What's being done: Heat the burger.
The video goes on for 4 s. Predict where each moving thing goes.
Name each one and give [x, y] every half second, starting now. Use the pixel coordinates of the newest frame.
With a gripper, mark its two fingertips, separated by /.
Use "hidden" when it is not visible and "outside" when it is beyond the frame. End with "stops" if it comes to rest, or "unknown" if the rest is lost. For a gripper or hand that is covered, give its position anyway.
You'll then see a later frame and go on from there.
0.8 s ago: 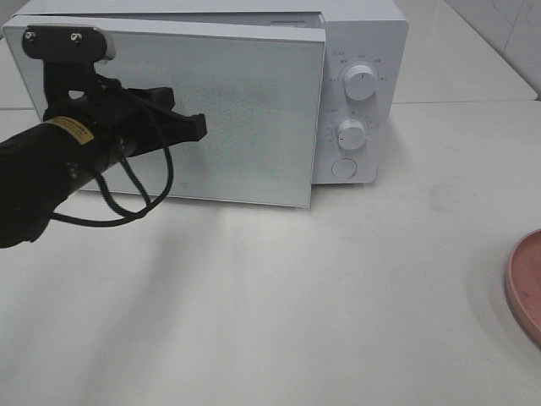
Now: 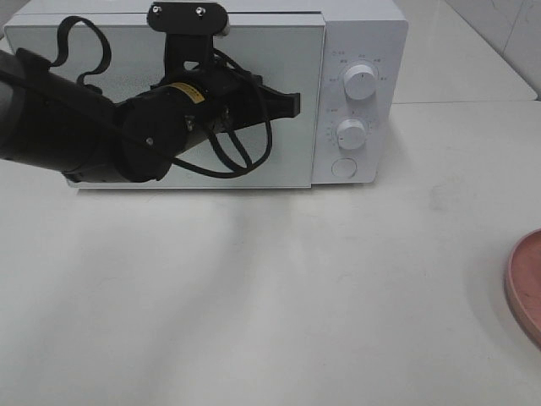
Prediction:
black robot gripper: [298, 104]/[260, 83] [311, 106]/[273, 86] [306, 188]/[296, 173] [239, 241]/[180, 219] [111, 234]/[62, 217] [2, 218]/[0, 203] outside outside outside

